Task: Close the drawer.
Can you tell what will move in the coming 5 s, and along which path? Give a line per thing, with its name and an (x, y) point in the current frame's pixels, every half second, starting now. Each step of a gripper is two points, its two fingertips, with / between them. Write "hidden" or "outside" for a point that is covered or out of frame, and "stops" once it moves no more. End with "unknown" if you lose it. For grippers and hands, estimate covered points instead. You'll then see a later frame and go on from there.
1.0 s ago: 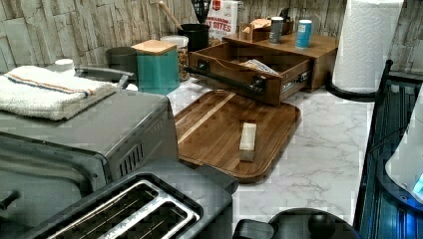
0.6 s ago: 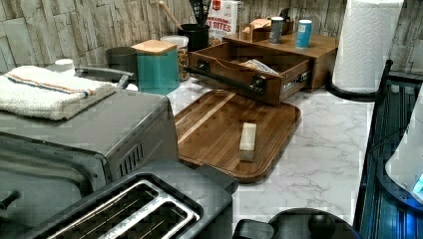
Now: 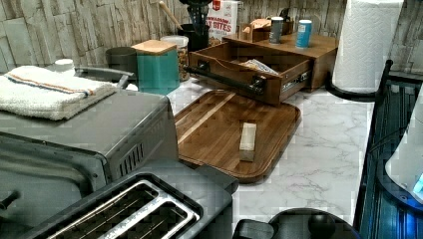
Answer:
wooden drawer with black handle: (251, 71) (251, 71) (251, 71) (251, 71) (251, 71) (252, 70) (258, 67) (267, 63) (275, 60) (278, 58) (278, 58)
black robot gripper: (198, 35)/(202, 34) (193, 66)/(197, 66) (197, 89)/(201, 88) (194, 91)/(198, 90) (195, 92)/(199, 92) (199, 89)/(203, 88) (213, 83)/(217, 82) (226, 77)/(230, 76) (238, 71)/(242, 70) (243, 69)/(247, 68) (243, 69)/(247, 68)

